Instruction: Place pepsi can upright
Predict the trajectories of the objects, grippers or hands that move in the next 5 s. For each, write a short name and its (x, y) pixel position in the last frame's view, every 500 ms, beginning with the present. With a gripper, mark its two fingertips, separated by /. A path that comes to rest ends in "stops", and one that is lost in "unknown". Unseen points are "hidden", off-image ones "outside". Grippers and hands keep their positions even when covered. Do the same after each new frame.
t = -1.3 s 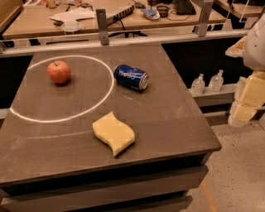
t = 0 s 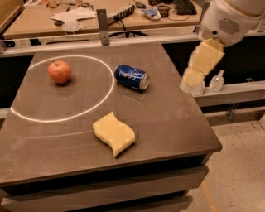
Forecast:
blue Pepsi can: (131, 77) (131, 77) (131, 77) (131, 77) (131, 77) (131, 78) (130, 78) (130, 80) (131, 81) (128, 63) (121, 52)
robot gripper: (184, 90)/(202, 41) (171, 84)/(192, 41) (157, 79)/(182, 41) (143, 79)/(169, 47) (128, 79)/(157, 53) (117, 82)/(143, 59) (106, 86)/(130, 66) (110, 85)/(125, 70) (113, 86)/(124, 71) (107, 65)/(119, 51) (102, 50)/(112, 37)

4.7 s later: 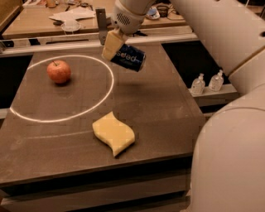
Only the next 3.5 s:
blue Pepsi can: (126, 56) (119, 49) (116, 53) (121, 63) (124, 71) (125, 75) (125, 77) (125, 78)
robot gripper: (105, 58)/(117, 45) (100, 46)/(109, 34) (101, 48)/(109, 34) (109, 60)/(114, 46) (114, 68)/(117, 53) (120, 73)/(120, 57) (127, 77)/(123, 56) (134, 81)/(126, 55)

